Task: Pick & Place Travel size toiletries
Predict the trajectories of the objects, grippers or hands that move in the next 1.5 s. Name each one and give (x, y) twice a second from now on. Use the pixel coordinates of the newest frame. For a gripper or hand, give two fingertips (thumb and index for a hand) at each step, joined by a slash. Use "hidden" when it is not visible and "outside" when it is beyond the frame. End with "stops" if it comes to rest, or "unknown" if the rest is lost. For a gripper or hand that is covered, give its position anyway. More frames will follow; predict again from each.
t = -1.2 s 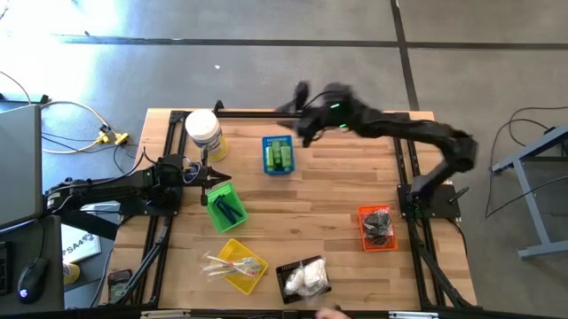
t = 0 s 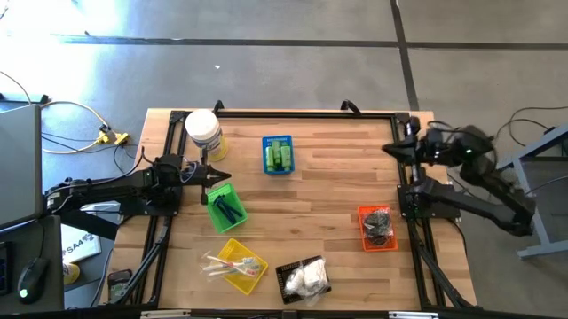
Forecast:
human hand: outside (12, 275)/(34, 277) (27, 270)/(47, 275) (27, 269)/(49, 275)
robot's left gripper: (232, 176)/(232, 176) (231, 170)/(231, 170) (230, 161)/(230, 161) (231, 174)/(231, 174)
robot's right gripper: (382, 147)/(382, 147) (362, 152)/(362, 152) (355, 161)/(355, 161) (355, 181)/(355, 181)

